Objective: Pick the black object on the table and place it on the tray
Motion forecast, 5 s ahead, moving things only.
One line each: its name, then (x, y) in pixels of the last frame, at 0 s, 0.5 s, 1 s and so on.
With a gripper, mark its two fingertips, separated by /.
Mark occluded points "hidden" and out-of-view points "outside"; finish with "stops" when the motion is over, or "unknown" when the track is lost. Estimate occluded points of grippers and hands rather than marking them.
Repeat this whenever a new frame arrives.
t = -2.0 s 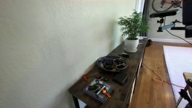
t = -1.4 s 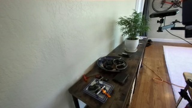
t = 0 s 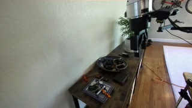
gripper: (143, 49)/(137, 56) (142, 49)/(136, 56) (133, 53)/(127, 60) (124, 57)/(117, 64) (116, 57)/(110, 63) (116, 57)/(110, 64) (114, 60)/(108, 67) (109, 63)/(104, 70) (105, 64)/(100, 71) (103, 66)/(98, 74) (101, 68)/(96, 76)

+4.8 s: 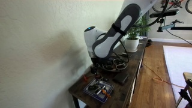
small black and red object: (101, 78) (101, 78) (101, 78) (101, 78) (102, 78) (102, 76) (103, 75) (105, 70) (107, 62) stops
gripper: (101, 67)/(96, 75) (100, 70)/(96, 77) (101, 69)/(96, 77) (102, 70)/(97, 78) (103, 72)/(98, 79) (103, 75)/(100, 79) (104, 75)/(101, 78) (102, 67)/(99, 70) (106, 58)/(103, 61) (108, 56)/(105, 59) (108, 59)/(106, 62)

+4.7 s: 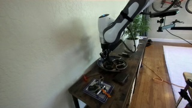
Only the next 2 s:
gripper: (108, 58)/(105, 60) (108, 60)/(105, 63) (107, 60)/(105, 63) (107, 57)/(101, 62) (108, 55)/(102, 60)

